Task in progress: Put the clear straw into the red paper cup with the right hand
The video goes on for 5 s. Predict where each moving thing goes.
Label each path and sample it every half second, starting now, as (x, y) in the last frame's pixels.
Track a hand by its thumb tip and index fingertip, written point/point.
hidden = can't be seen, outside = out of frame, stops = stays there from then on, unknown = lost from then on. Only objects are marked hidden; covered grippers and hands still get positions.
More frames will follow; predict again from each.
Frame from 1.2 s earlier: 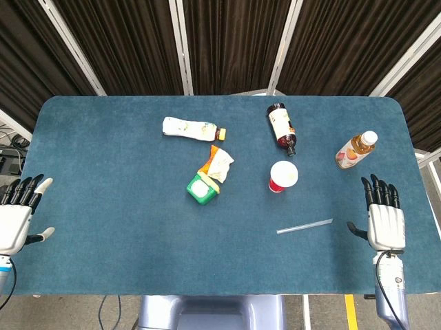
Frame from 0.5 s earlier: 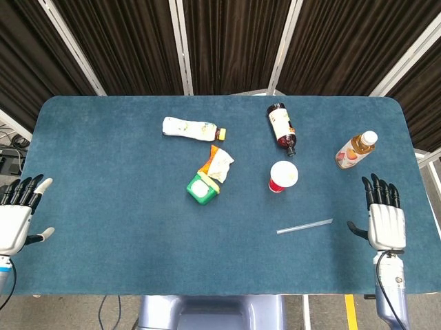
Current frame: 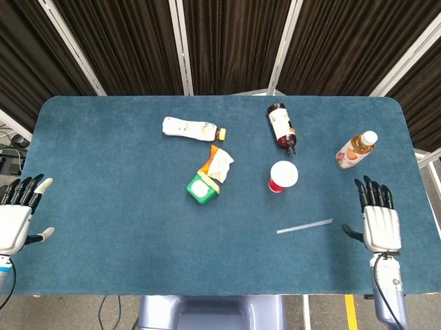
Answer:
clear straw: (305, 226) (305, 226) (305, 226) (305, 226) (305, 226) (305, 226) (304, 227) (302, 226) (302, 219) (310, 189) (320, 159)
right hand: (343, 225)/(356, 180) (335, 233)/(340, 210) (323, 237)/(325, 220) (312, 232)/(313, 219) (308, 229)/(308, 220) (305, 229)/(305, 222) (300, 230)/(300, 223) (296, 230)/(296, 223) (296, 221)/(297, 214) (305, 190)/(309, 184) (318, 159)/(325, 155)

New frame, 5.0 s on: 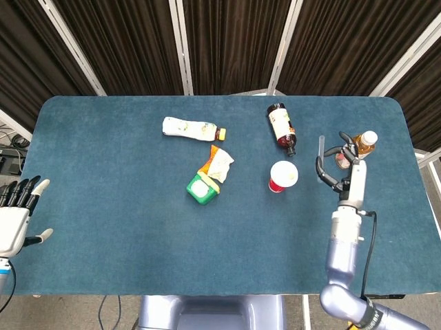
clear straw: (320, 159) (316, 147) (304, 153) (301, 155) (300, 155) (297, 155) (291, 154) (311, 155) (309, 161) (295, 173) (291, 179)
right hand: (318, 159)/(325, 155) (314, 147)/(321, 144) (303, 152)/(309, 150) (300, 154)/(306, 152) (298, 155)/(305, 153) (295, 158)/(302, 155) (291, 162)/(298, 158) (292, 166)/(301, 156) (292, 166)/(302, 156) (291, 168)/(301, 155) (300, 169)/(312, 152)

